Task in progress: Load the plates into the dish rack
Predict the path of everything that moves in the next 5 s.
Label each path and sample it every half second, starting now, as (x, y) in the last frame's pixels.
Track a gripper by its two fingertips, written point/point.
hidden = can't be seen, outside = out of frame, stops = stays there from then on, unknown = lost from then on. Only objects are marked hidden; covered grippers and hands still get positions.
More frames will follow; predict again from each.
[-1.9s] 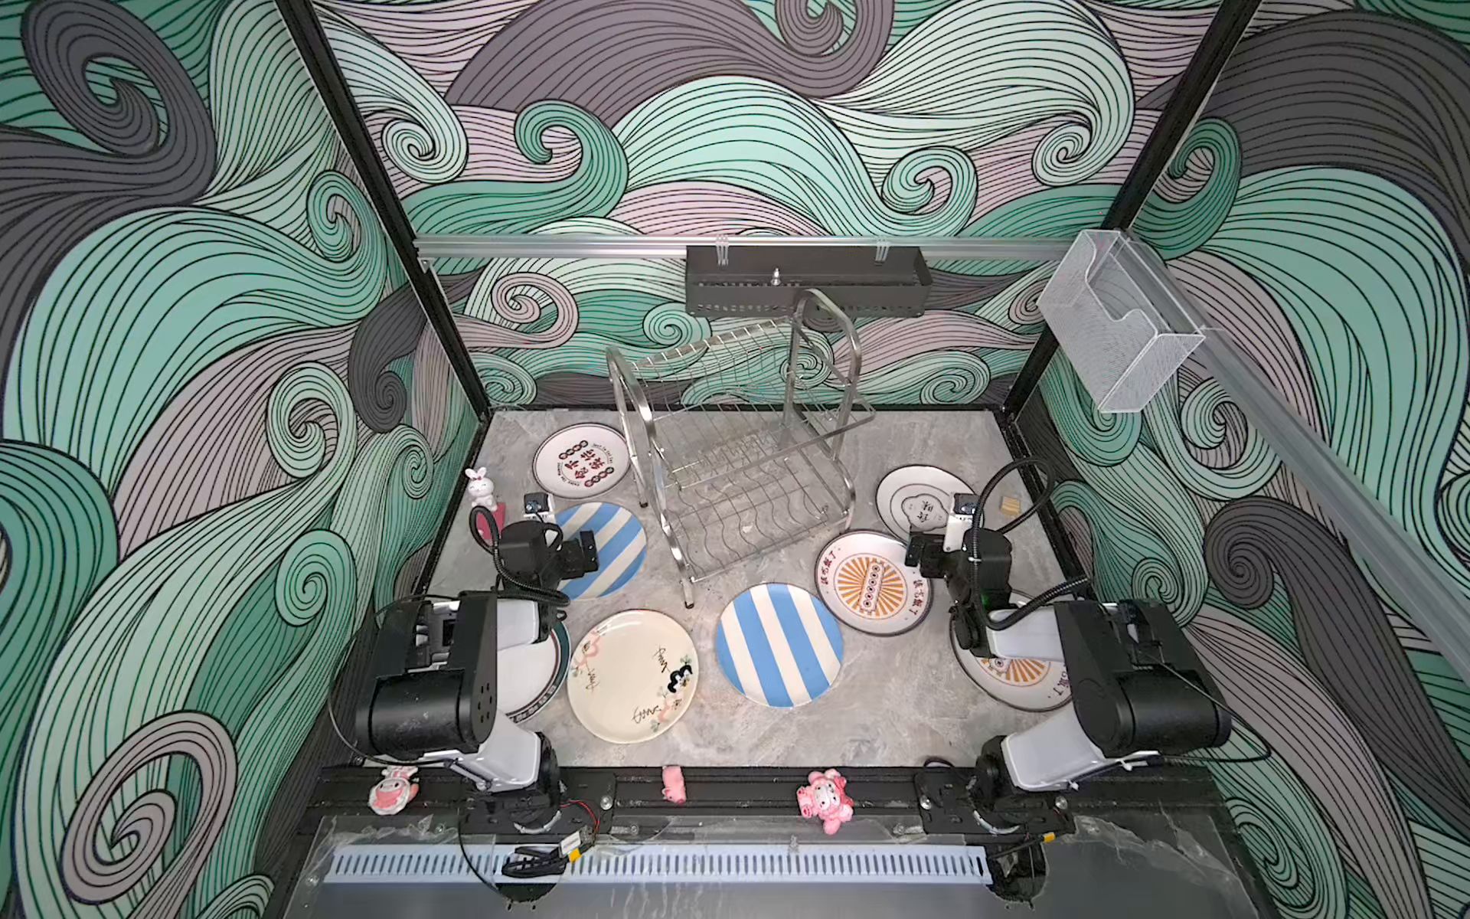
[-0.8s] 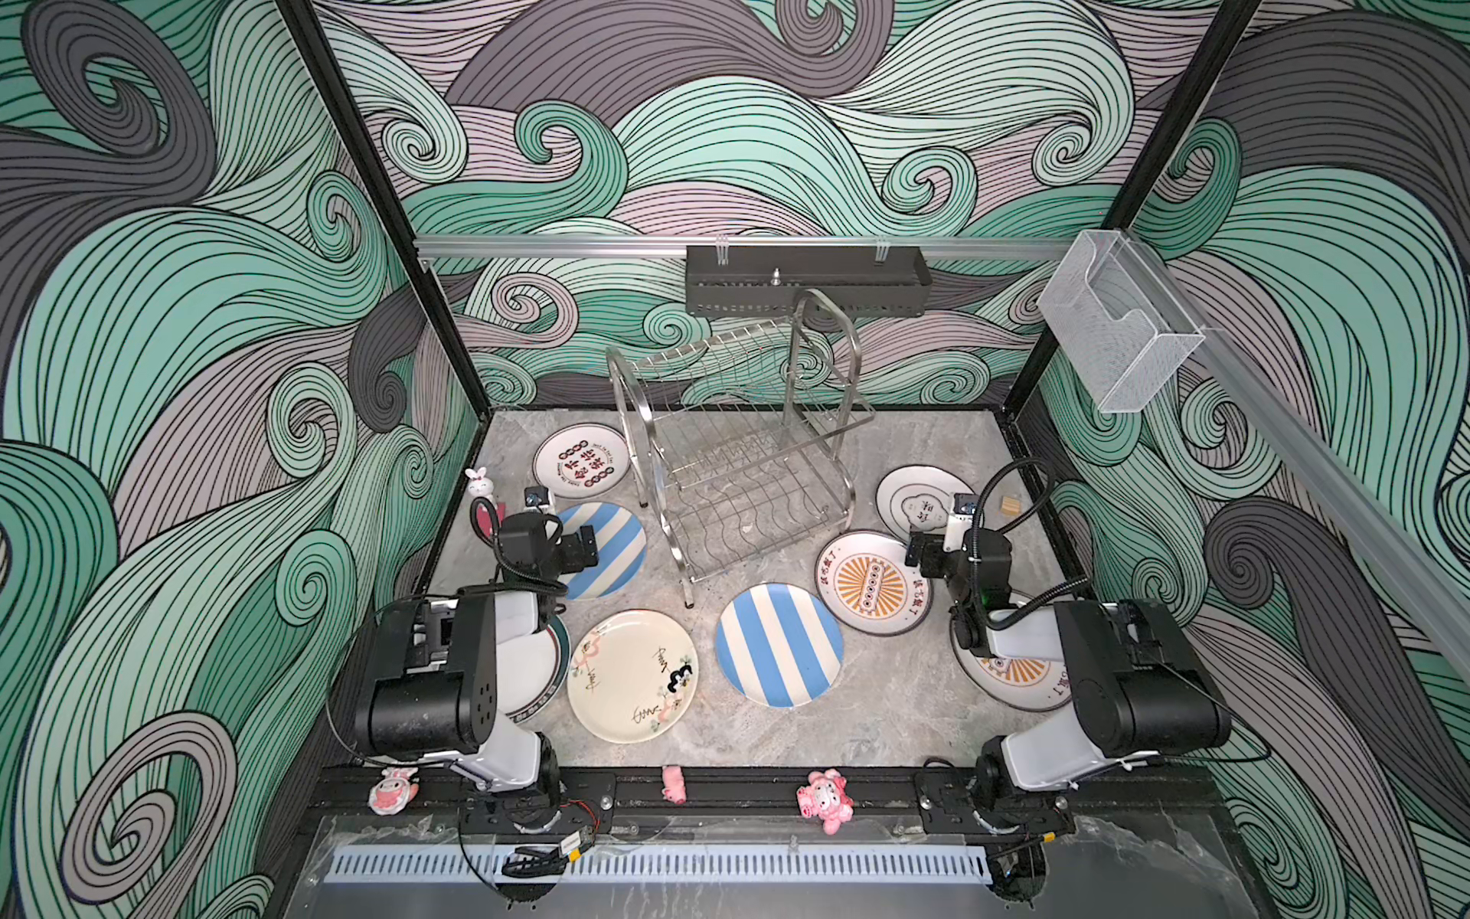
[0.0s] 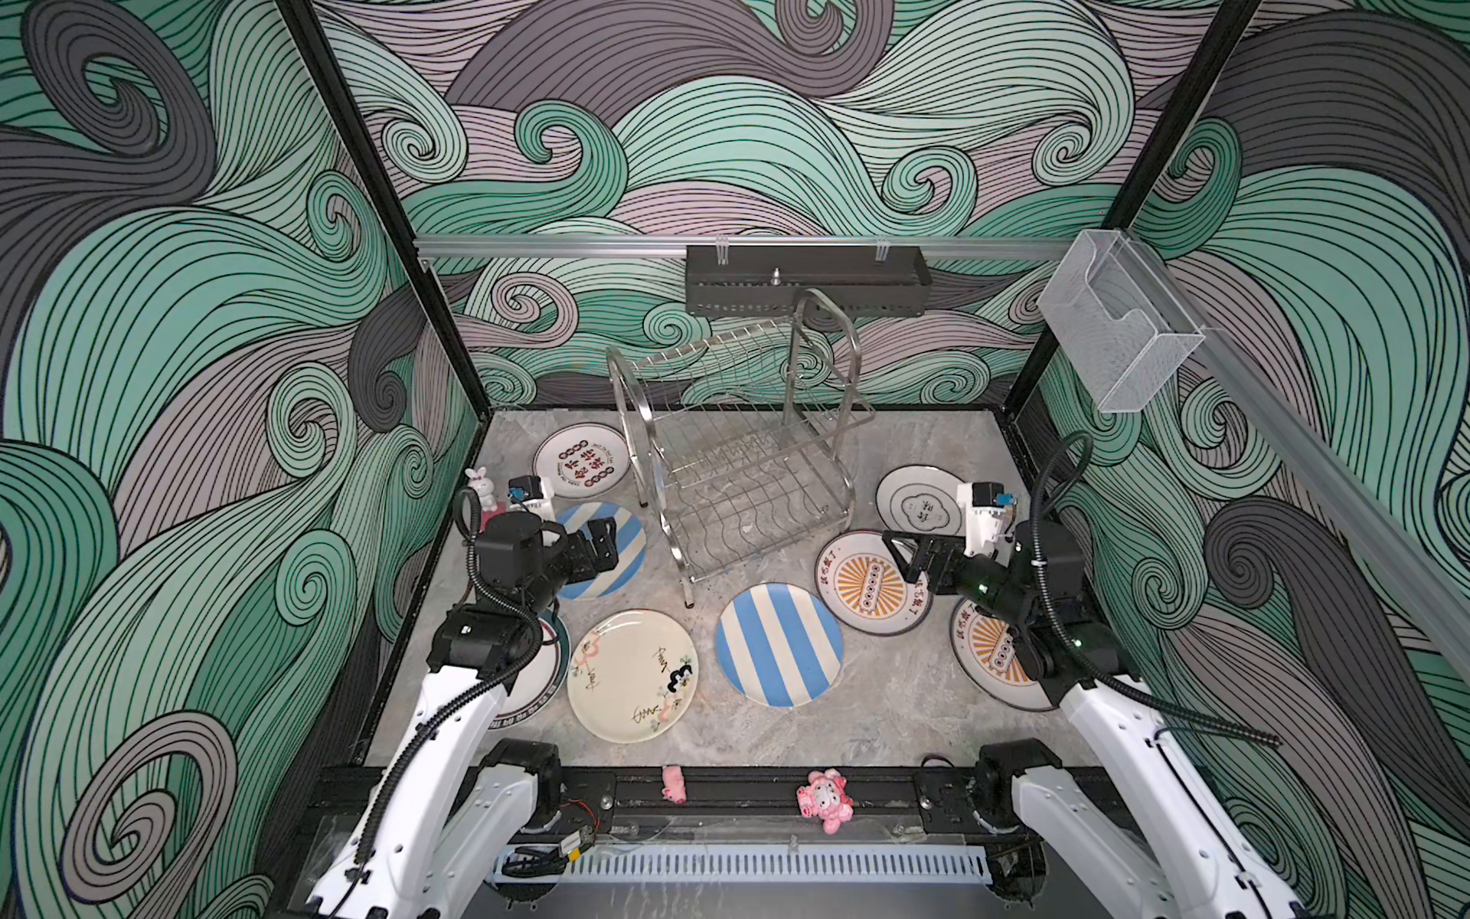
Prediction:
robot's left gripper: (557, 534)/(614, 521) (612, 618)/(664, 608) (643, 640)/(696, 645) (674, 641)/(726, 656) (706, 627)/(757, 647) (717, 623)/(769, 643) (721, 627)/(773, 646) stops
robot's right gripper: (884, 535)/(923, 538) (854, 651)/(882, 662) (835, 664)/(867, 678) (828, 647)/(861, 660) (825, 644)/(859, 655) (822, 639)/(855, 650) (819, 635)/(851, 646) (813, 634)/(841, 643) (821, 641)/(840, 648) stops

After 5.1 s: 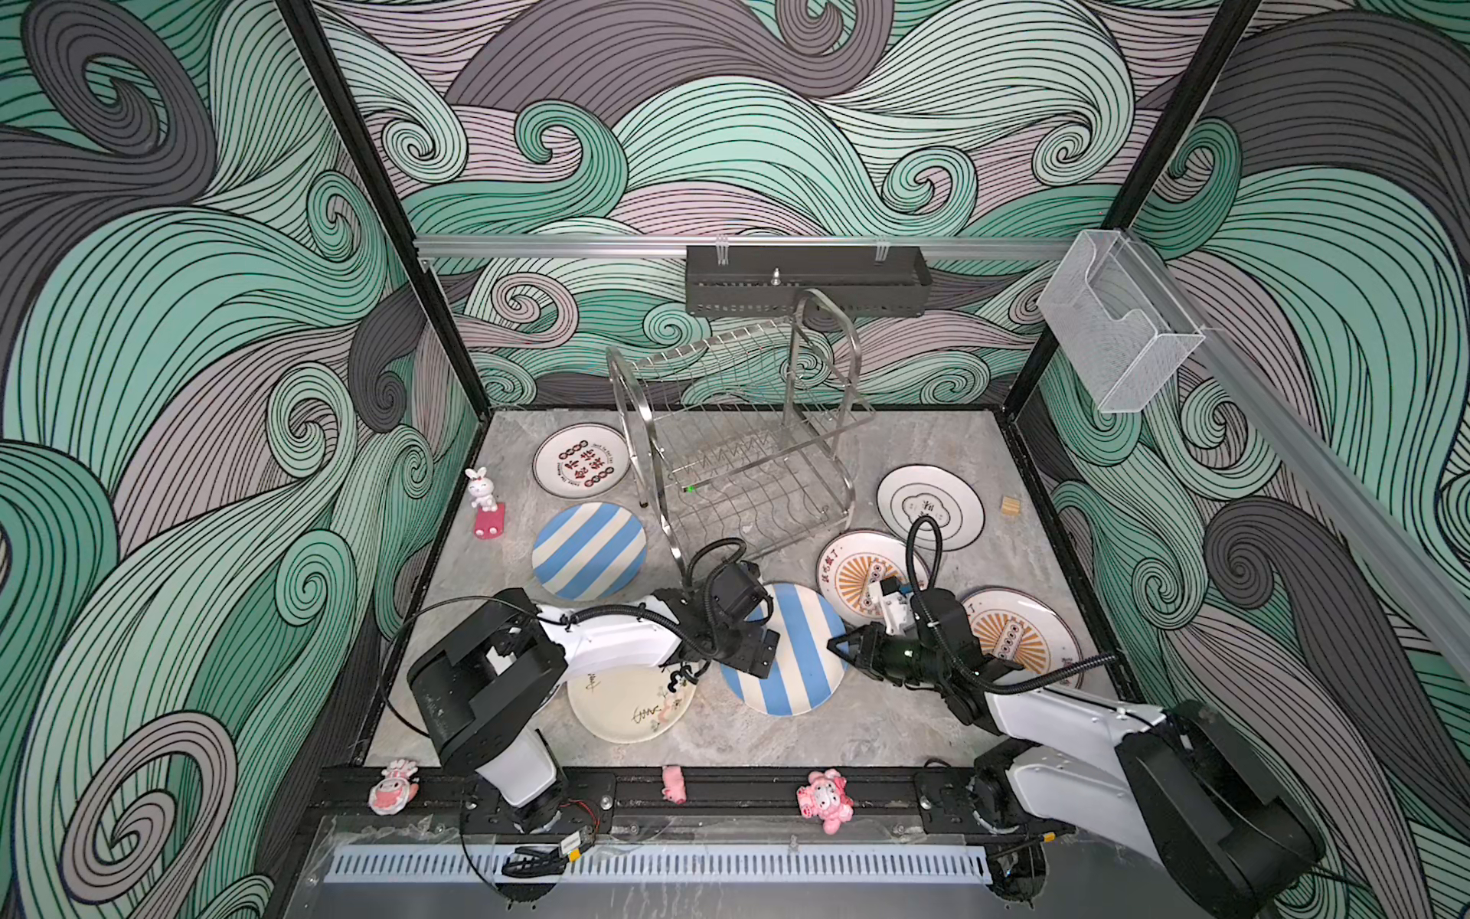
blue and white striped plate: (781, 648) (805, 639) (822, 571) (837, 481) (853, 391) (844, 327) (825, 310) (818, 318) (814, 321) (808, 327) (813, 340)
robot's left gripper: (722, 636)/(774, 655) (725, 629)/(778, 649) (692, 622)/(746, 648) (617, 565)/(679, 587) (598, 571)/(658, 583) (595, 567)/(653, 570) (588, 567)/(648, 567) stops
robot's right gripper: (828, 645)/(831, 647) (850, 636)/(851, 637) (870, 619)/(871, 620) (901, 560)/(902, 560) (920, 418)/(921, 418) (908, 312)/(911, 312) (862, 307)/(865, 307) (852, 313)/(854, 312) (853, 314)/(855, 313) (843, 322)/(845, 322) (834, 332)/(850, 329)

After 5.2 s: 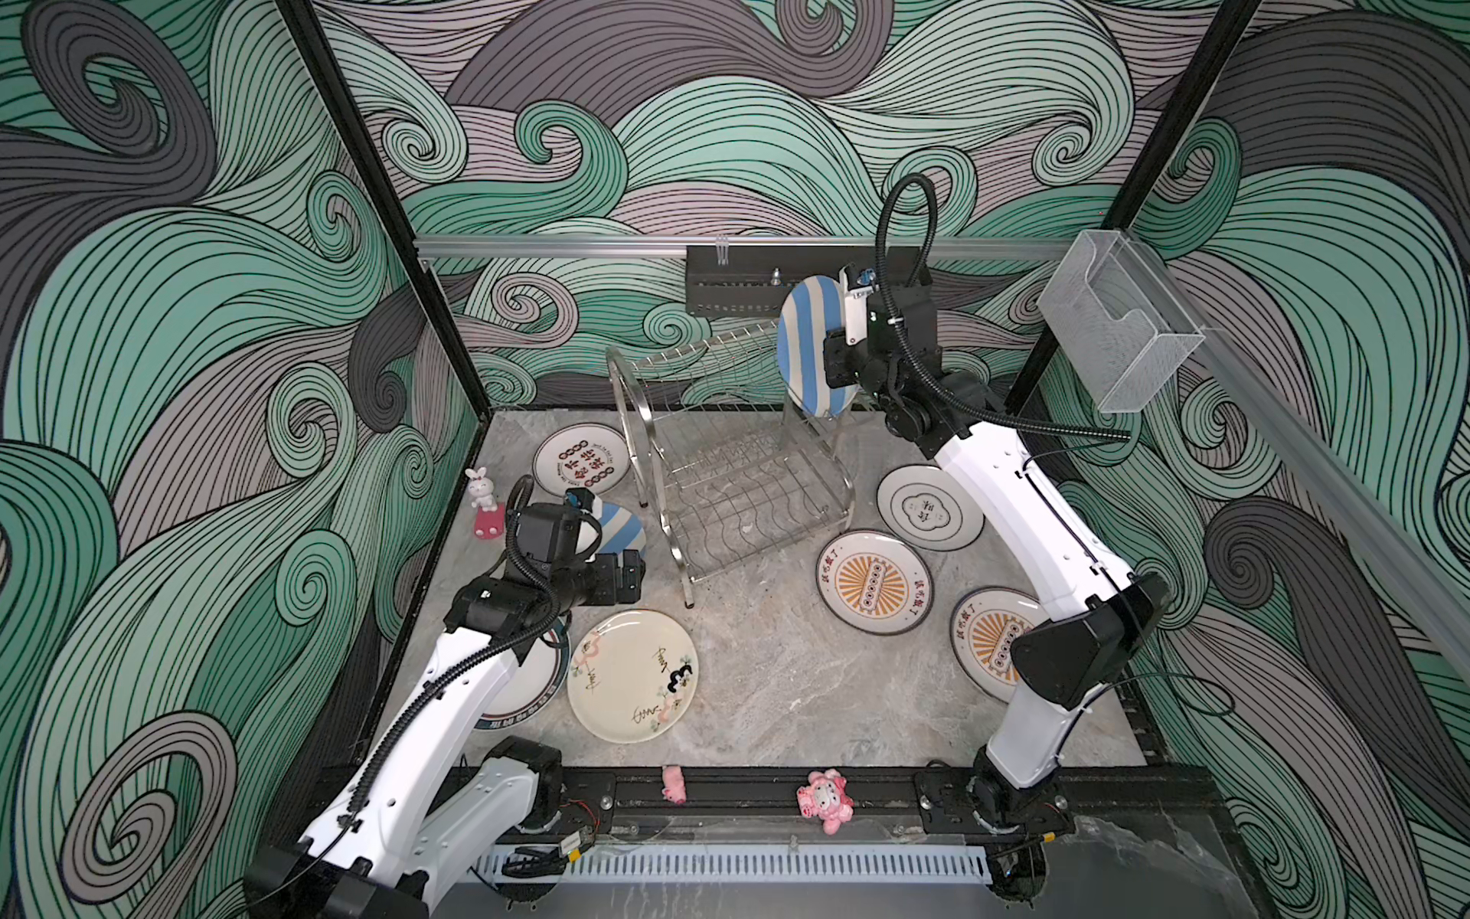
orange sunburst plate: (873, 581) (873, 581) (873, 581) (873, 581) (873, 581) (873, 581) (873, 581) (860, 594) (831, 624) (811, 643) (811, 643)
robot's left gripper: (583, 567)/(642, 565) (581, 567)/(640, 565) (592, 567)/(649, 567) (613, 569)/(666, 572) (624, 573)/(674, 575) (620, 572)/(671, 574) (620, 573)/(671, 574) (620, 573)/(671, 575) (620, 573)/(671, 575) (637, 617)/(688, 617) (678, 643)/(730, 648)
robot's right gripper: (830, 333)/(856, 328) (846, 329)/(896, 319) (890, 423)/(950, 406) (864, 605)/(916, 596) (835, 640)/(880, 630) (810, 622)/(858, 610) (797, 611)/(845, 604) (789, 625)/(834, 619) (751, 671)/(789, 662) (779, 677)/(818, 667) (866, 674)/(895, 685)

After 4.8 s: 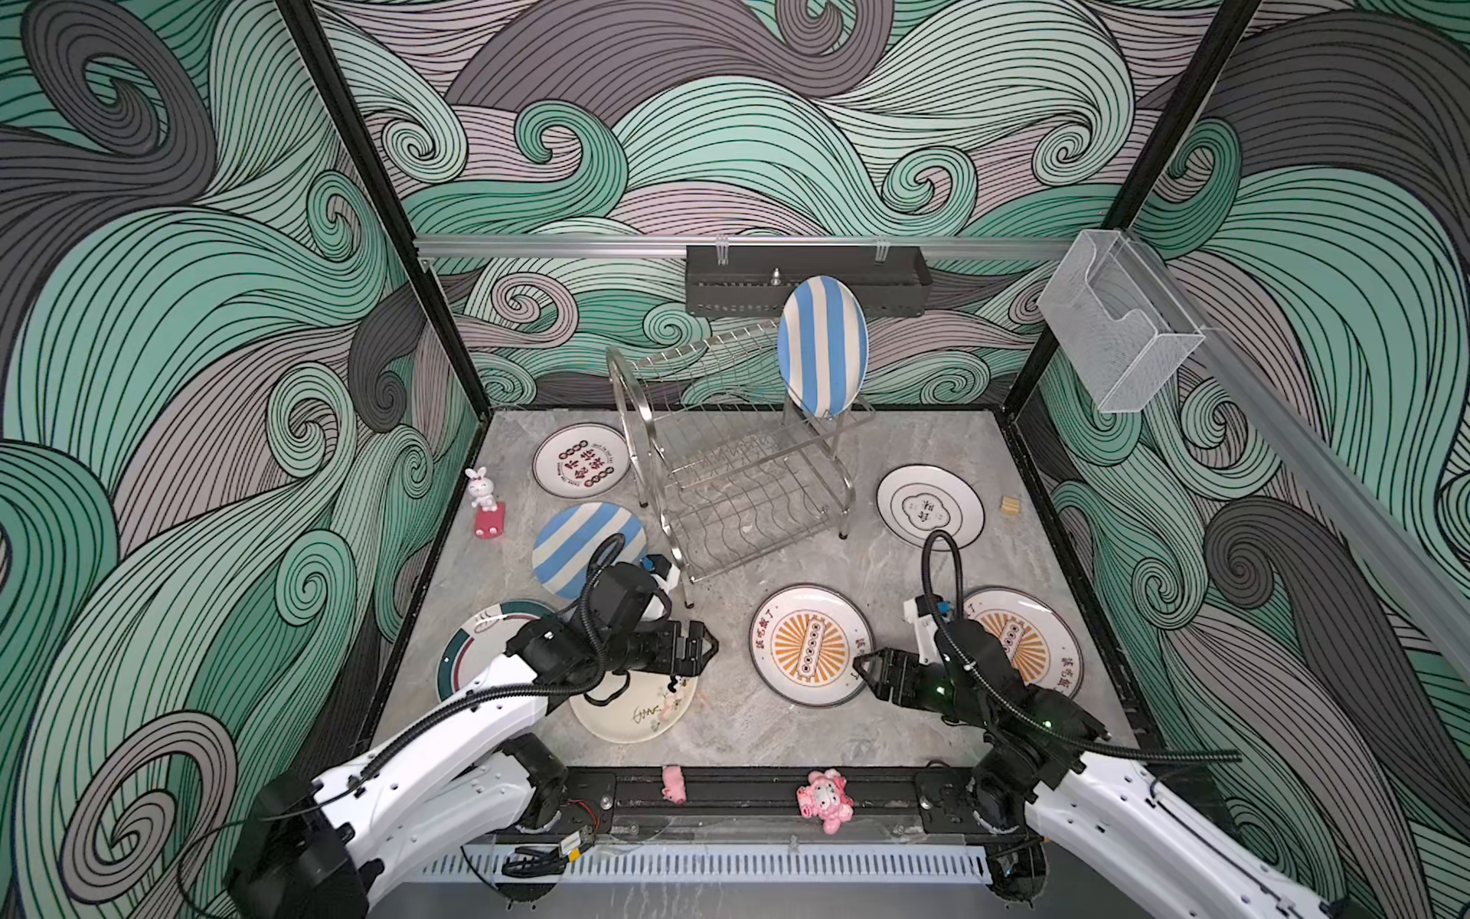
orange sunburst plate: (811, 643) (811, 643) (811, 643) (809, 643) (803, 640) (816, 635) (829, 602) (841, 563) (827, 457) (818, 345) (794, 316)
robot's left gripper: (665, 641)/(717, 645) (692, 641)/(743, 648) (697, 639)/(748, 646) (698, 632)/(750, 641) (690, 589)/(744, 607) (632, 573)/(688, 582) (621, 570)/(676, 576) (627, 575)/(681, 580) stops
robot's right gripper: (854, 664)/(885, 670) (864, 672)/(892, 684) (851, 656)/(876, 667) (849, 648)/(864, 655) (850, 643)/(854, 644) (869, 633)/(872, 634) (878, 611)/(881, 611) (899, 552)/(902, 553) (893, 445)/(896, 445) (882, 338)/(885, 338) (850, 304)/(854, 303)

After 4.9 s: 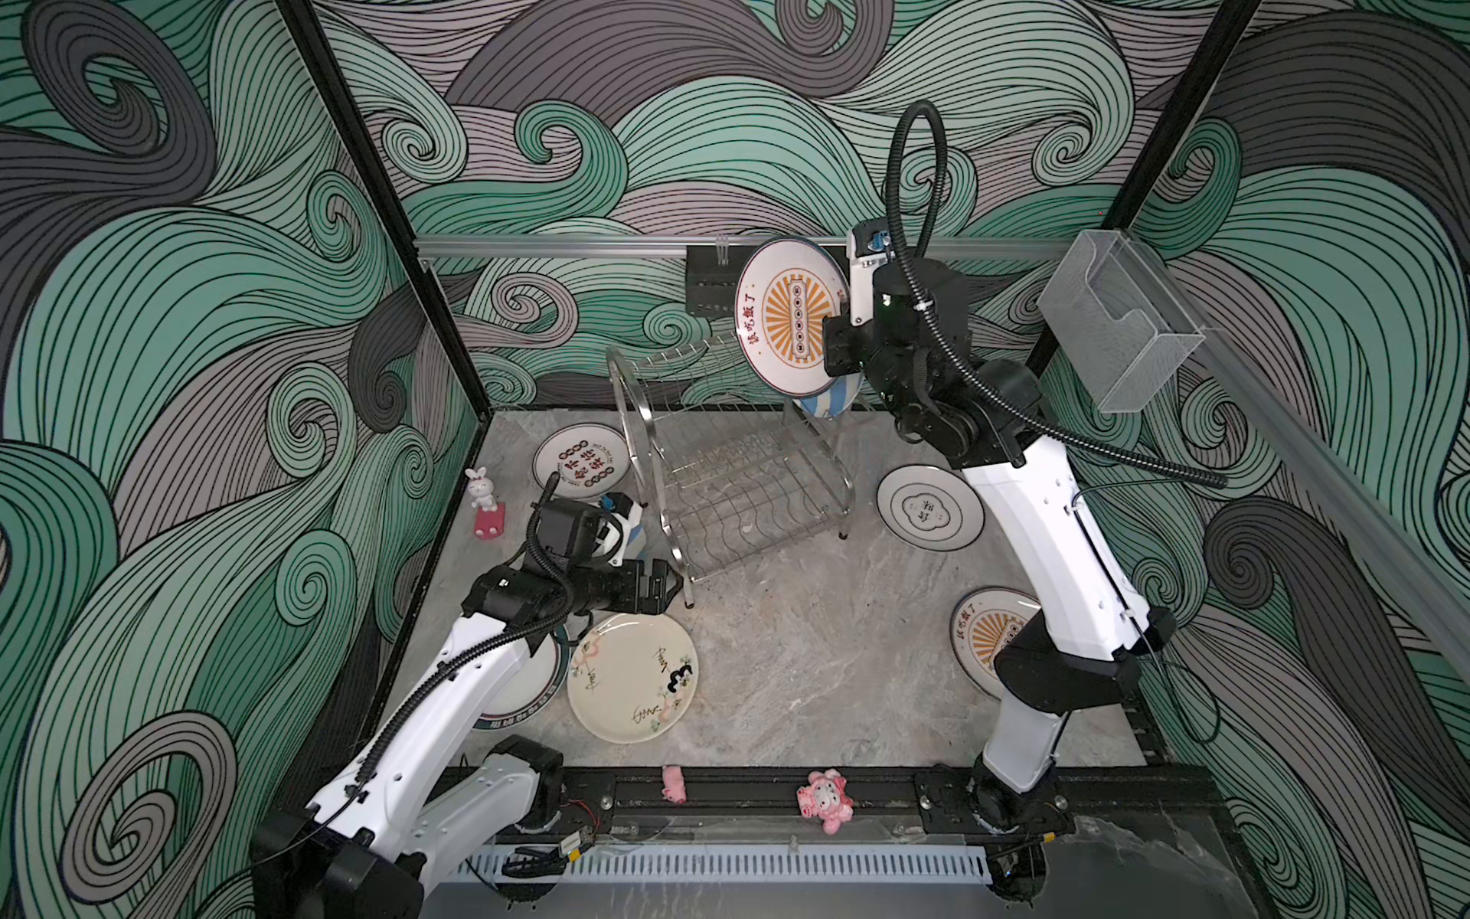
orange sunburst plate: (792, 317) (800, 311) (791, 319) (786, 327) (791, 339) (797, 349) stops
robot's right gripper: (849, 303)/(853, 303) (847, 305)/(852, 304) (832, 310)/(836, 309) (824, 318)/(828, 317) (822, 330)/(825, 330) (829, 346)/(853, 341) (811, 352)/(857, 340) (854, 347)/(925, 334) (919, 479)/(987, 481) (899, 584)/(963, 596) (923, 607)/(987, 628)

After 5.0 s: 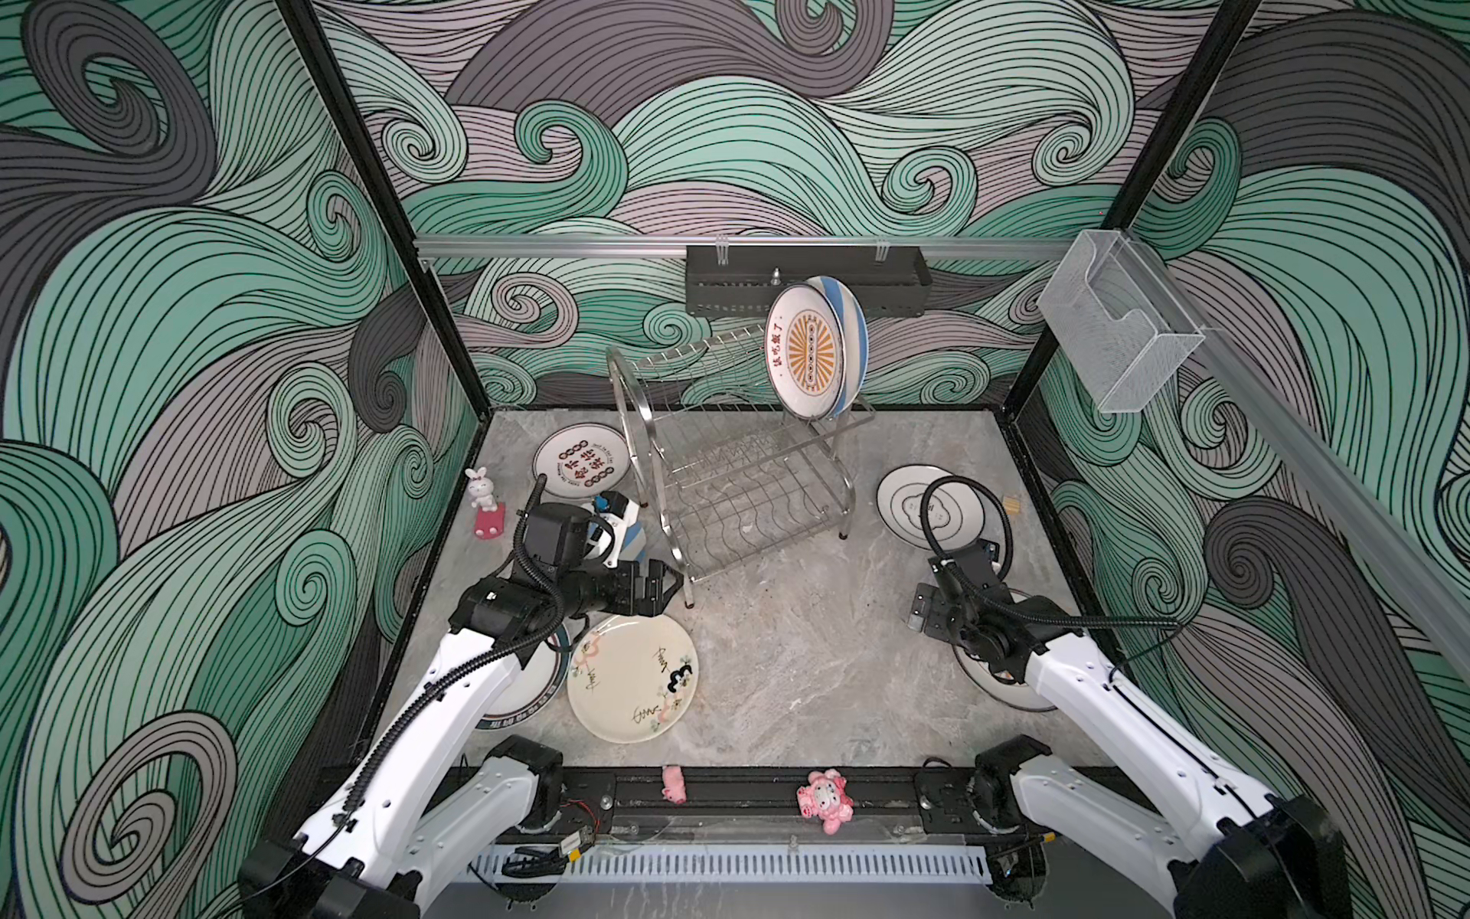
orange sunburst plate: (1015, 648) (1013, 648) (1011, 648) (955, 644) (885, 638) (832, 631) (820, 630) stops
robot's left gripper: (631, 573)/(681, 579) (630, 572)/(681, 578) (628, 572)/(679, 577) (628, 572)/(679, 577) (628, 576)/(679, 578) (625, 600)/(675, 596) (655, 633)/(705, 633) (690, 641)/(740, 647) stops
robot's right gripper: (923, 607)/(987, 628) (913, 621)/(973, 642) (894, 623)/(953, 642) (855, 620)/(903, 636) (793, 630)/(836, 635) (729, 624)/(767, 620) (822, 620)/(866, 620) (869, 653)/(903, 665) (862, 640)/(889, 653) (860, 634)/(880, 644) (864, 638)/(871, 642)

